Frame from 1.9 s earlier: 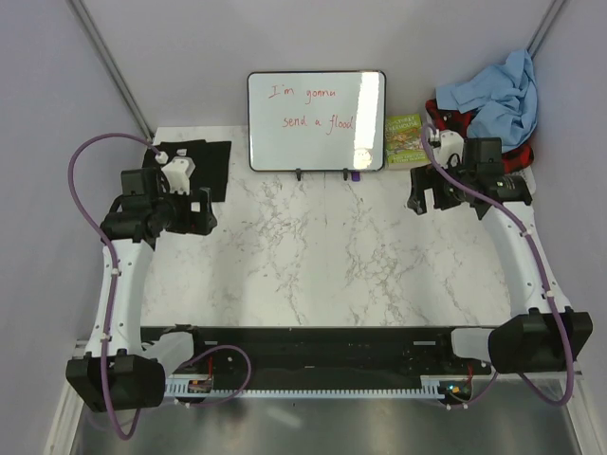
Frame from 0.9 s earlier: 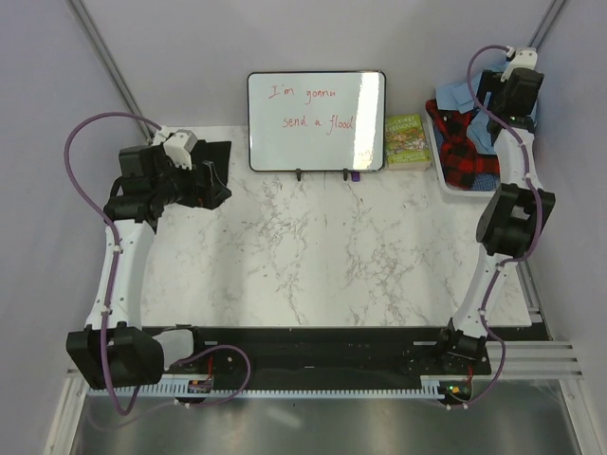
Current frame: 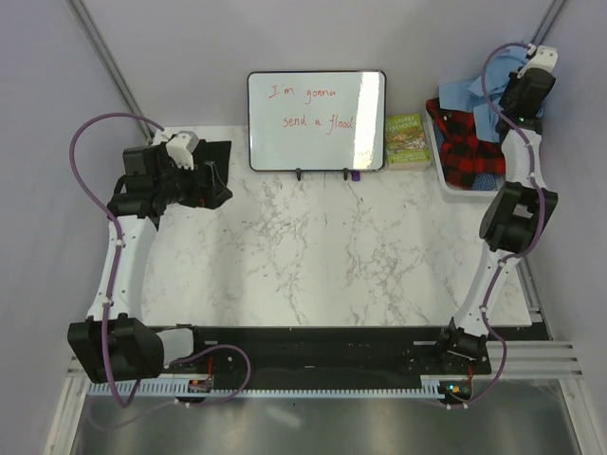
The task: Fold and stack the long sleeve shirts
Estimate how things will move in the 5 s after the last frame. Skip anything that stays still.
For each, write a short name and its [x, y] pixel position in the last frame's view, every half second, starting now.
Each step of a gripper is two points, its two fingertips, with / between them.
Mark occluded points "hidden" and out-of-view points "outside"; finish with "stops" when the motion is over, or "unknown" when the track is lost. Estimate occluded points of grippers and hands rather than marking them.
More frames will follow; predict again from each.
light blue long sleeve shirt: [496, 96] [487, 60] [386, 128] [332, 259] [330, 263] [333, 254] [325, 242] [318, 235] stops
robot's left gripper: [204, 188]/[231, 193] [201, 185]/[228, 189] [198, 186]/[226, 190] [210, 211]/[235, 218] [231, 238]/[250, 246] [279, 257]/[283, 263] [230, 212]/[233, 214] [264, 251]/[276, 278] [279, 294]/[281, 308] [284, 262]/[288, 279] [301, 275]/[298, 307]
robot's right gripper: [516, 88]/[517, 88] outside [401, 106]/[402, 105] [346, 228]/[366, 211] [318, 258]/[333, 238] [367, 270]/[380, 255] [389, 216]/[395, 210] [403, 246]/[415, 230] [396, 243]/[407, 228] [400, 237]/[412, 221] [402, 237]/[417, 217]

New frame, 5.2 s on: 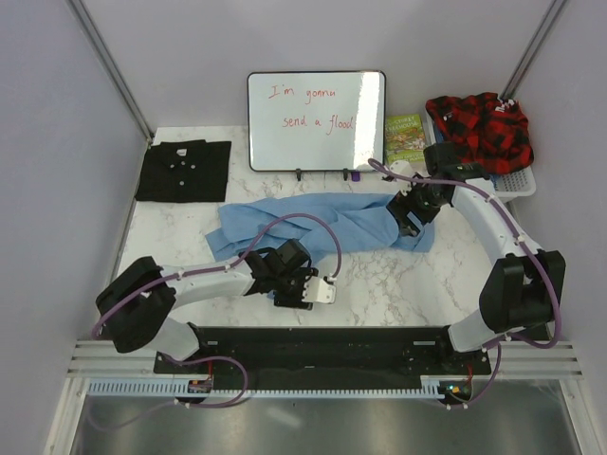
light blue long sleeve shirt: [318, 235] [310, 212] [305, 212] [301, 214] [308, 225] [324, 246] [332, 254] [327, 252] [322, 249] [321, 238] [321, 222]
robot's left gripper: [299, 285]/[296, 303] [308, 169]/[308, 169] [309, 144]/[309, 144] [301, 112]/[301, 112] [294, 109]/[294, 109] [306, 238]/[306, 239] [272, 239]/[278, 267] [297, 288]/[288, 317] [341, 340]/[323, 364] [335, 352]/[335, 352] [347, 285]/[347, 285]
robot's right gripper: [401, 234]/[417, 214] [402, 216]/[420, 195] [393, 220]/[413, 200] [337, 262]/[348, 241] [335, 252]/[335, 252] [384, 184]/[384, 184] [398, 202]/[398, 202] [396, 216]/[396, 216] [397, 219]/[397, 219] [397, 225]/[397, 225] [396, 232]/[396, 232]

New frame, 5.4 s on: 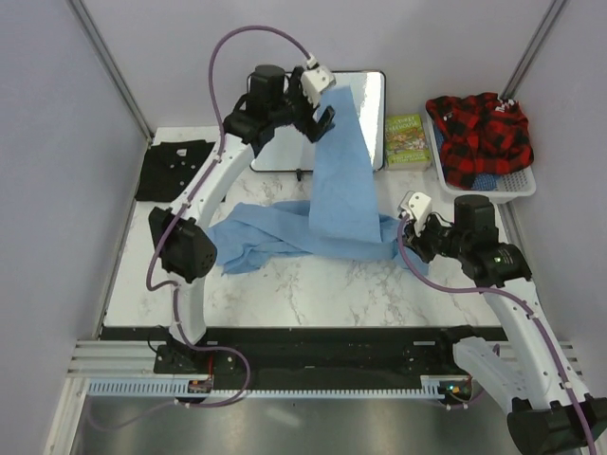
light blue long sleeve shirt: [322, 209] [325, 219] [328, 225] [332, 230] [327, 240] [324, 245] [324, 243] [322, 230] [319, 215] [325, 262] [325, 262]
robot's left gripper: [315, 98]/[334, 124] [240, 189]/[255, 210] [243, 212]/[246, 217] [262, 269]/[262, 272] [253, 251]/[256, 280] [265, 248]/[264, 275] [266, 279]/[262, 291] [239, 220]/[239, 220] [226, 226]/[226, 226] [228, 276]/[227, 310] [255, 200]/[266, 217]
robot's right gripper: [398, 239]/[398, 239] [399, 229]/[399, 229] [406, 247]/[406, 247] [423, 229]/[423, 229] [425, 235]/[425, 235] [424, 239]/[424, 239] [425, 237]/[425, 237] [424, 196]/[424, 196] [443, 203]/[443, 203] [446, 277]/[447, 241] [406, 213]/[420, 201]

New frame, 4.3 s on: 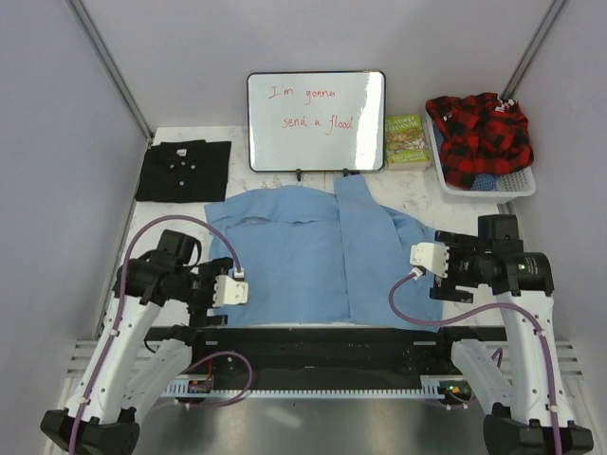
robot's left gripper: [227, 281]/[224, 317] [246, 228]/[254, 250] [261, 181]/[275, 196] [252, 180]/[267, 196] [246, 179]/[263, 195] [243, 175]/[260, 191] [247, 187]/[262, 202] [270, 188]/[283, 204] [287, 183]/[287, 183] [301, 158]/[301, 158] [307, 162]/[307, 162]
robot's right gripper: [444, 286]/[447, 249] [419, 228]/[431, 208] [377, 194]/[391, 187] [357, 190]/[373, 184] [361, 191]/[361, 191] [342, 226]/[342, 226] [351, 224]/[361, 208] [374, 202]/[385, 194] [371, 192]/[385, 180] [356, 178]/[368, 159] [335, 178]/[343, 152]

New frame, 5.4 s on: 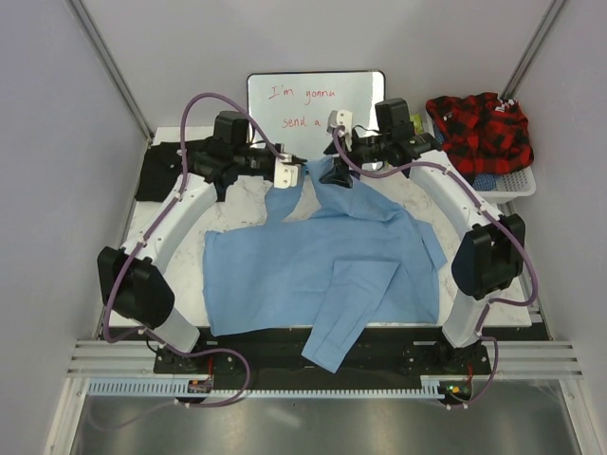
light blue long sleeve shirt: [325, 263] [327, 261] [332, 254] [336, 245] [335, 246] [333, 259] [331, 276] [330, 283] [330, 283] [330, 283] [327, 275]
robot's left gripper: [307, 162]/[307, 162] [296, 143]/[297, 159] [227, 190]/[232, 200] [237, 209]/[241, 219] [250, 217]/[250, 217] [245, 269]/[245, 271] [234, 236]/[236, 249] [240, 244]/[245, 259] [244, 245]/[249, 261] [266, 242]/[268, 259] [265, 240]/[265, 240]
robot's right gripper: [322, 180]/[325, 153] [336, 163]/[336, 163] [357, 129]/[357, 129] [369, 124]/[369, 124] [368, 134]/[368, 134] [377, 152]/[377, 152] [393, 195]/[393, 195] [402, 222]/[402, 222] [406, 230]/[406, 230] stops

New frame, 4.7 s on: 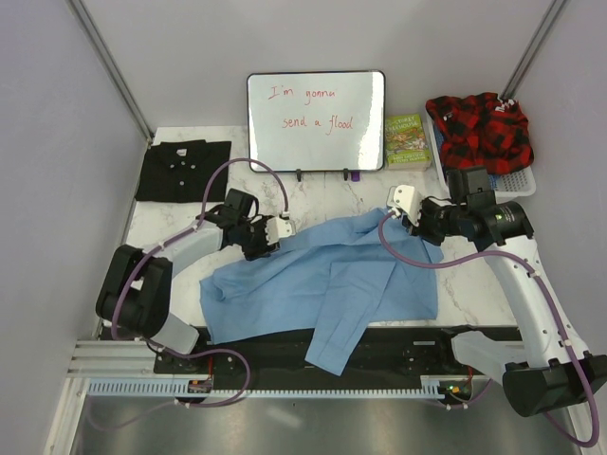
light blue long sleeve shirt: [330, 283] [325, 271] [321, 261] [323, 260] [325, 251] [324, 252] [321, 253] stops
robot's left gripper: [266, 241]/[268, 255] [264, 236]/[264, 236] [262, 195]/[264, 200] [238, 198]/[248, 215] [229, 175]/[241, 190] [234, 190]/[241, 200] [227, 219]/[231, 225] [223, 220]/[227, 226] stops
robot's right gripper: [407, 229]/[407, 229] [410, 223]/[410, 223] [411, 189]/[411, 189] [406, 180]/[406, 180] [386, 121]/[386, 121] [368, 137]/[368, 137] [356, 134]/[361, 119] [412, 135]/[425, 122] [393, 182]/[401, 177] [387, 191]/[395, 186] [400, 185]/[400, 185]

